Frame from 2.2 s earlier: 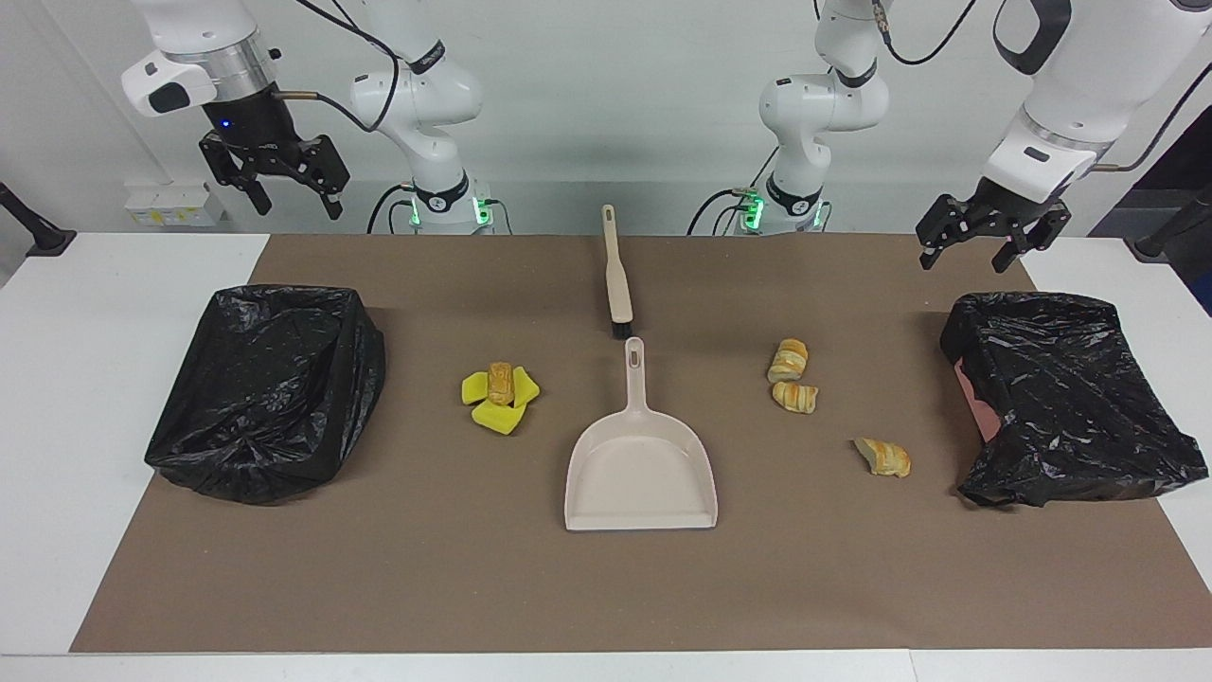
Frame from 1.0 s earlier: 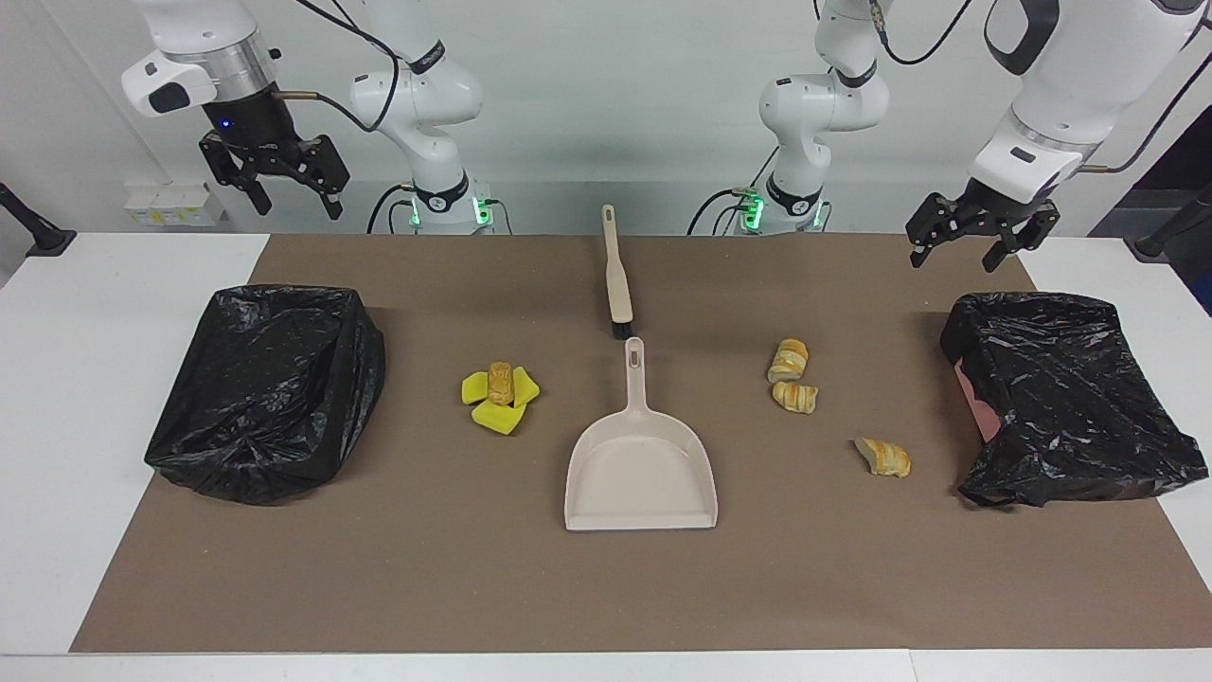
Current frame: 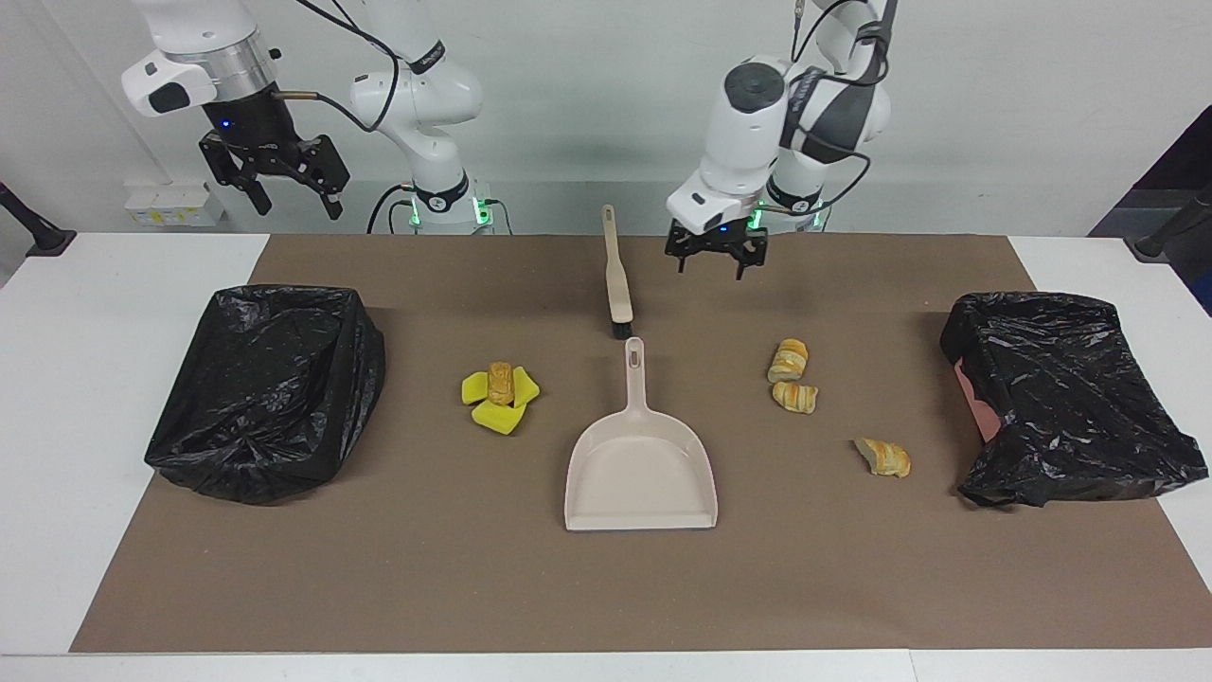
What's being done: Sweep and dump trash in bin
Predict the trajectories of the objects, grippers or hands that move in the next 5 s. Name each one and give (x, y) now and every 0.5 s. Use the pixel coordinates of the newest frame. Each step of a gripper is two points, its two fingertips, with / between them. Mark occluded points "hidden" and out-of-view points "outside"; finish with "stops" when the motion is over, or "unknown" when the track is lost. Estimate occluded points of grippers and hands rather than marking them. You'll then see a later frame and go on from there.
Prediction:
beige hand brush: (617, 280) (617, 280) (617, 280) (617, 280) (625, 284) (696, 300) (755, 335) (827, 381) (906, 432) (888, 424) (851, 394)
pointed striped croissant piece: (882, 457) (882, 457) (882, 457) (882, 457) (882, 457) (882, 457) (882, 457) (882, 456) (882, 455) (855, 443) (815, 410)
robot's left gripper: (689, 271)/(742, 277) (617, 258)/(663, 264) (587, 242)/(631, 248) (595, 255)/(625, 258) (623, 254)/(635, 255) (677, 267)/(690, 265) (777, 324)/(792, 322) (889, 366)/(904, 367) (922, 402)/(938, 406) (893, 384)/(907, 390) (859, 349)/(872, 355)
robot's right gripper: (267, 211)/(333, 216) (267, 211)/(333, 216) (267, 211)/(333, 216) (267, 211)/(333, 216) (267, 211)/(333, 216) (268, 210)/(334, 215) (355, 216)/(422, 214) (505, 278)/(564, 277) (554, 308)/(610, 307) (590, 335)/(644, 332) (604, 362)/(655, 357)

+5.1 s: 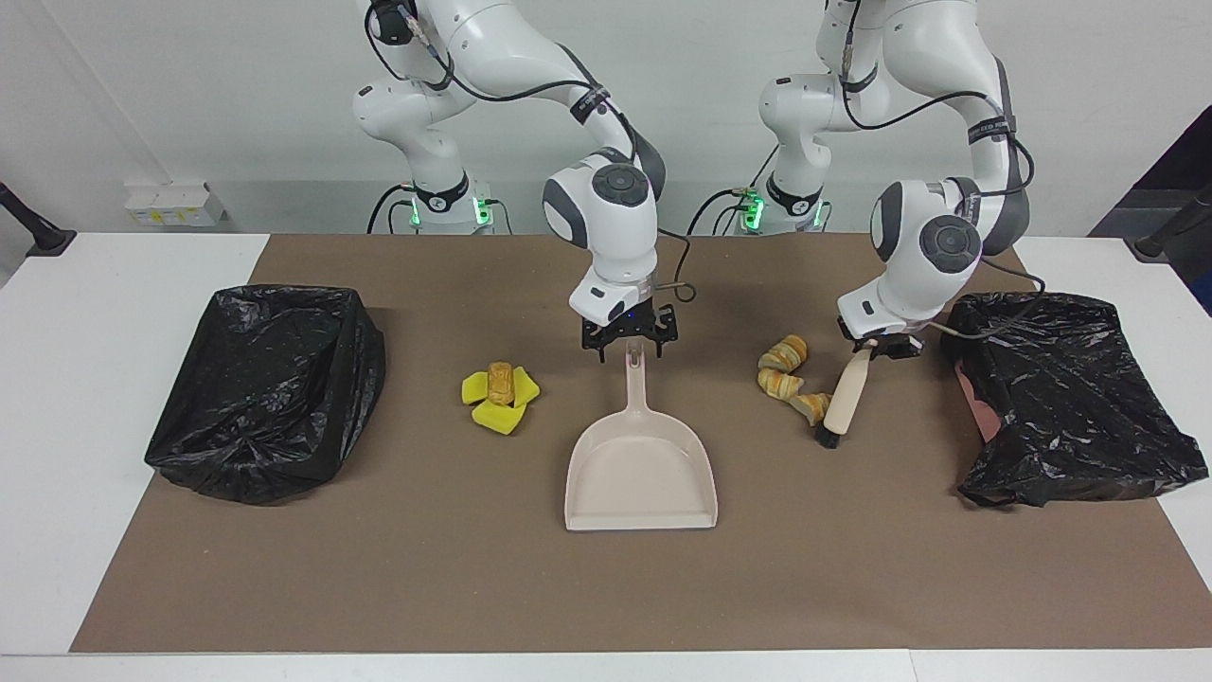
beige dustpan: (640, 460) (640, 460) (645, 463) (661, 462) (669, 411) (671, 363) (675, 356) (676, 358) (672, 363) (647, 371) (530, 368)
beige hand brush: (846, 390) (867, 389) (873, 378) (861, 367) (837, 366) (814, 364) (764, 354) (728, 347) (755, 350) (765, 346) (702, 314)
short striped croissant piece: (784, 354) (784, 354) (784, 354) (784, 354) (784, 354) (775, 353) (733, 343) (694, 331) (682, 333) (661, 340) (558, 336)
rounded striped croissant piece: (778, 383) (778, 383) (778, 383) (778, 383) (773, 383) (760, 382) (716, 370) (680, 360) (669, 362) (643, 369) (528, 365)
pointed striped croissant piece: (810, 405) (812, 404) (812, 404) (812, 404) (803, 405) (786, 404) (736, 397) (690, 390) (673, 393) (640, 403) (513, 402)
robot's left gripper: (859, 347)/(873, 352) (876, 346)/(891, 350) (875, 342)/(889, 345) (843, 329)/(856, 329) (816, 331)/(829, 330) (792, 328)/(805, 327) (747, 318)/(760, 319) (693, 302)/(706, 304) (752, 321)/(765, 321) (731, 304)/(743, 303) (658, 272)/(670, 270)
robot's right gripper: (604, 364)/(654, 360) (608, 379)/(647, 375) (618, 381)/(638, 379) (610, 383)/(625, 375) (591, 356)/(597, 342) (600, 343)/(602, 329) (603, 340)/(606, 325) (603, 340)/(606, 326) (599, 341)/(602, 327) (532, 335)/(540, 320) (385, 314)/(398, 300)

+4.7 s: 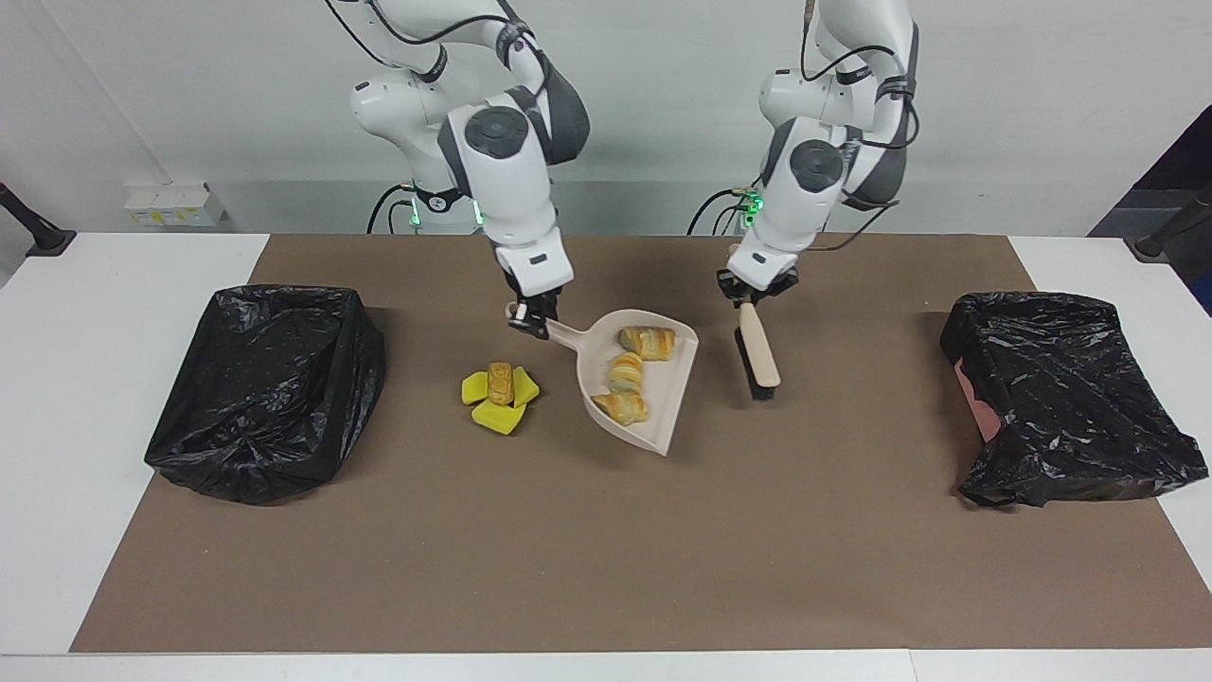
beige dustpan: (631, 373) (469, 364) (349, 344) (233, 324) (214, 328) (194, 314) (247, 285) (341, 297) (433, 337) (502, 386) (676, 444)
beige hand brush: (754, 341) (670, 297) (662, 293) stops
short striped croissant piece: (648, 343) (504, 332) (389, 315) (279, 298) (301, 316) (299, 314) hidden hidden (299, 314) stops
rounded striped croissant piece: (627, 371) (469, 360) (354, 342) (245, 324) (267, 336) (280, 343) (274, 348) stops
pointed striped croissant piece: (621, 407) (447, 398) (342, 378) (243, 358) (275, 368) (280, 370) (270, 377) stops
robot's left gripper: (698, 290)/(711, 289) (645, 267)/(656, 266) (651, 286)/(682, 281) (713, 336)/(761, 331) (802, 373)/(854, 373) (880, 323)/(941, 327) (905, 268)/(972, 271) stops
robot's right gripper: (484, 326)/(494, 312) (327, 313)/(341, 298) (171, 296)/(187, 282) (114, 288)/(123, 272) (101, 305)/(104, 288) (60, 270)/(64, 252) (79, 187)/(89, 172) (262, 223)/(281, 213) (418, 270)/(439, 265) (556, 331)/(575, 328) (661, 357)/(679, 356)

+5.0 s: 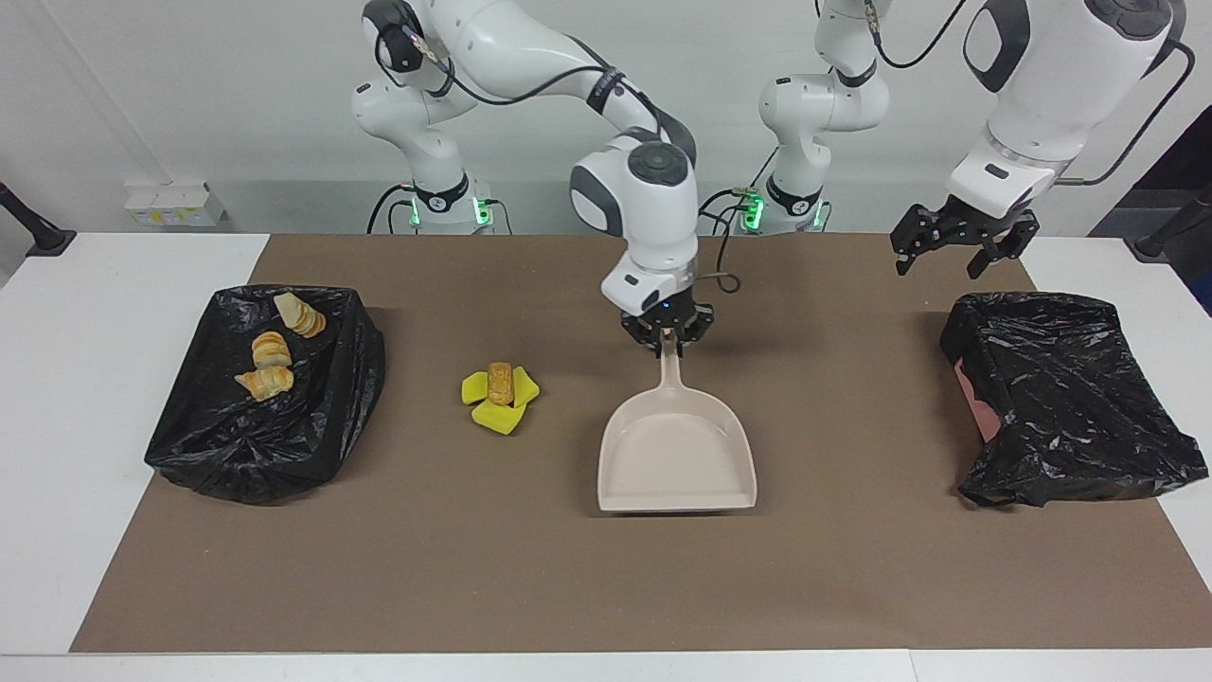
beige dustpan: (676, 443) (682, 474) (679, 475) (676, 474) (676, 474) (676, 474) (676, 474) (679, 475) (698, 482) (730, 479) (743, 454)
robot's left gripper: (904, 270)/(971, 272) (904, 270)/(971, 272) (904, 270)/(970, 272) (879, 297)/(945, 301) (788, 339)/(848, 343) (686, 368)/(740, 373) (660, 382)/(714, 387) (651, 390)/(690, 394) (673, 398)/(690, 399) (748, 388)/(766, 393) (803, 387)/(818, 399)
robot's right gripper: (658, 356)/(677, 355) (669, 386)/(687, 386) (659, 391)/(683, 391) (644, 344)/(702, 341) (636, 248)/(687, 244) (638, 249)/(682, 247) (635, 257)/(672, 256) (644, 249)/(672, 248) (653, 254)/(658, 254) (648, 257)/(653, 257) (638, 262)/(642, 262)

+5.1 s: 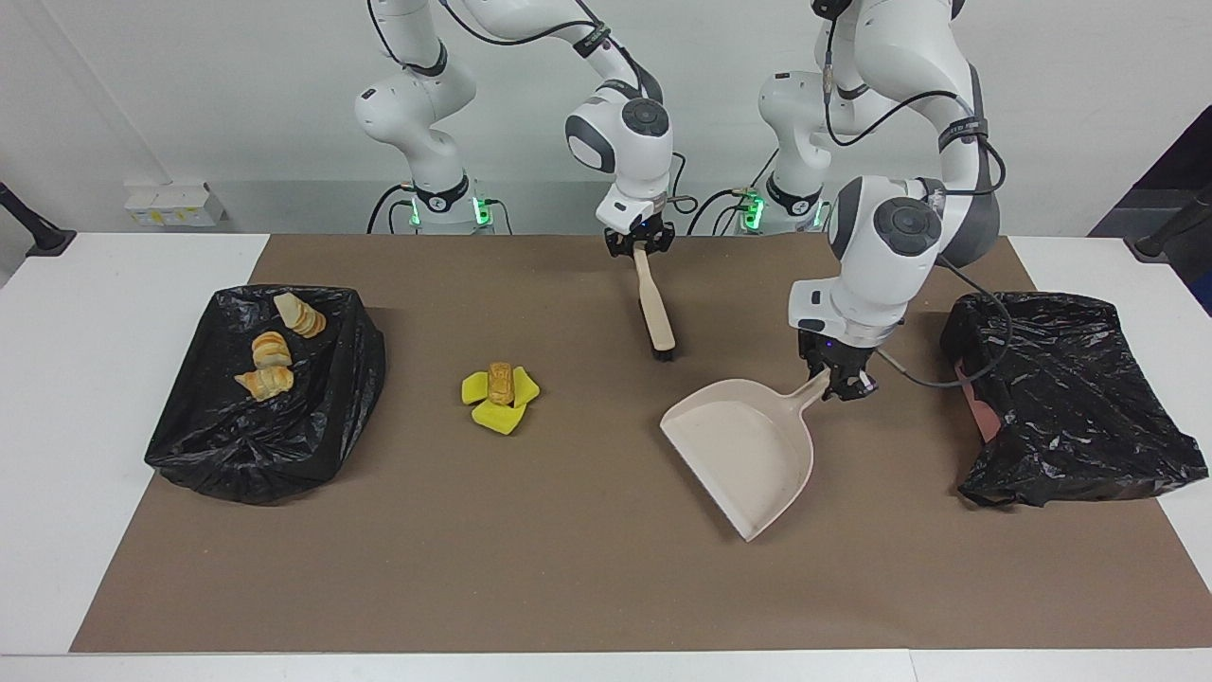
beige dustpan: (744, 445) (770, 421) (779, 408) (767, 404) (763, 403) (759, 402) stops
beige hand brush: (651, 301) (645, 303) (643, 303) (647, 305) (646, 308) (644, 309) (640, 309) (640, 309) (646, 307) (623, 306) (548, 334)
robot's left gripper: (814, 384)/(827, 397) (858, 377)/(867, 392) (862, 371)/(869, 386) (850, 373)/(856, 388) (844, 372)/(850, 387) (842, 372)/(848, 387) (842, 372)/(848, 387) (842, 372)/(848, 387) (842, 372)/(848, 387) (834, 373)/(843, 394) (830, 373)/(839, 393)
robot's right gripper: (636, 262)/(641, 262) (629, 263)/(646, 261) (630, 262)/(648, 261) (636, 265)/(640, 265) (637, 266)/(644, 265) (631, 269)/(654, 266) (632, 269)/(657, 266) (630, 271)/(654, 268) (634, 269)/(647, 268) (618, 264)/(631, 262) (532, 292)/(546, 292)

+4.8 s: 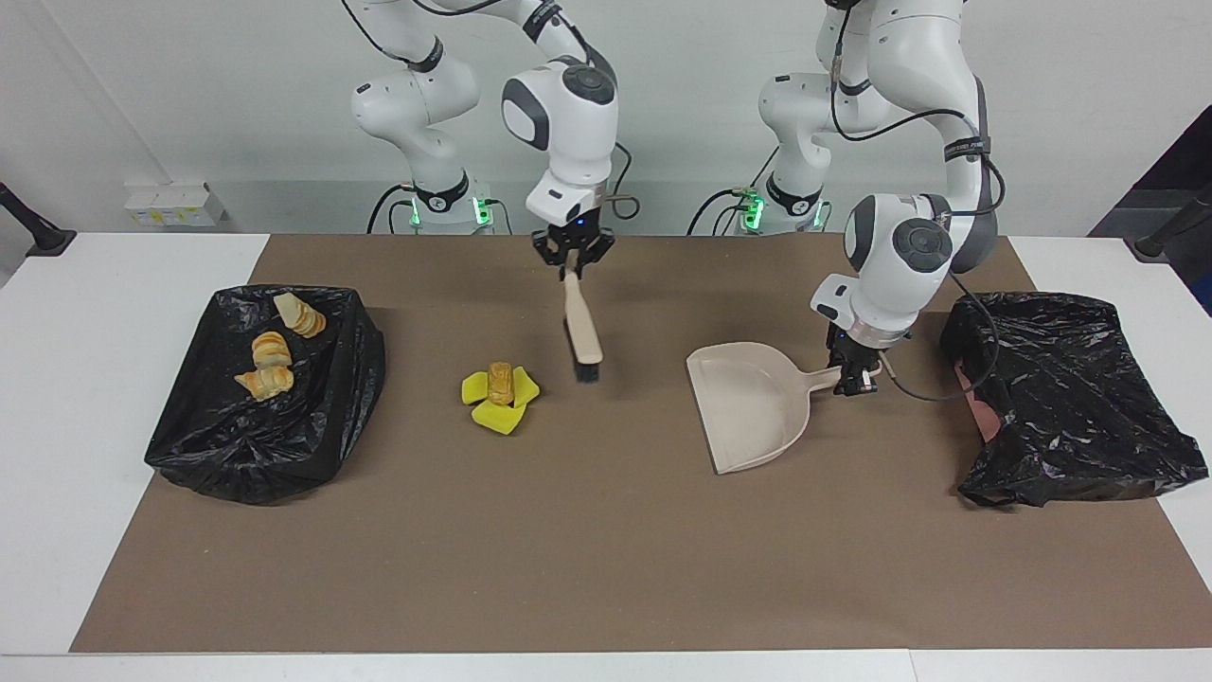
beige dustpan: (754, 402) (754, 400) (742, 397) (693, 384) (652, 373) (648, 373) (670, 382) (705, 388) (865, 380) (997, 352) (1036, 341)
beige hand brush: (579, 318) (483, 367) (452, 376) (492, 369) (552, 356) (597, 340) (571, 317) (582, 280) (615, 282) (628, 285) (629, 286)
golden brown bread roll: (500, 383) (500, 383) (500, 383) (541, 375) (588, 365) (645, 353) (663, 366) (696, 371) (853, 361) (978, 333) (1015, 324)
yellow sponge piece: (477, 386) (477, 386) (477, 386) (523, 376) (580, 360) (627, 346) (644, 350) (677, 352) (828, 341) (956, 309) (993, 298)
yellow sponge piece: (523, 386) (523, 386) (523, 386) (564, 381) (614, 374) (665, 361) (692, 372) (728, 375) (886, 368) (1017, 342) (1055, 332)
yellow sponge piece: (498, 417) (498, 417) (498, 417) (541, 410) (592, 402) (641, 391) (659, 404) (696, 413) (860, 406) (991, 380) (1027, 370)
robot's left gripper: (832, 373)/(840, 393) (825, 369)/(833, 390) (822, 371)/(828, 386) (749, 352)/(755, 367) (716, 339)/(722, 353) (716, 348)/(722, 362) (752, 360)/(758, 374) (834, 354)/(843, 370) (957, 352)/(967, 368) (1092, 321)/(1103, 337) (1210, 296)/outside
robot's right gripper: (567, 277)/(581, 276) (469, 320)/(484, 320) (415, 331)/(430, 330) (473, 326)/(486, 324) (547, 306)/(560, 303) (590, 285)/(602, 281) (551, 251)/(565, 248) (593, 225)/(606, 224) (611, 240)/(623, 239) (618, 250)/(630, 248) (610, 253)/(643, 248)

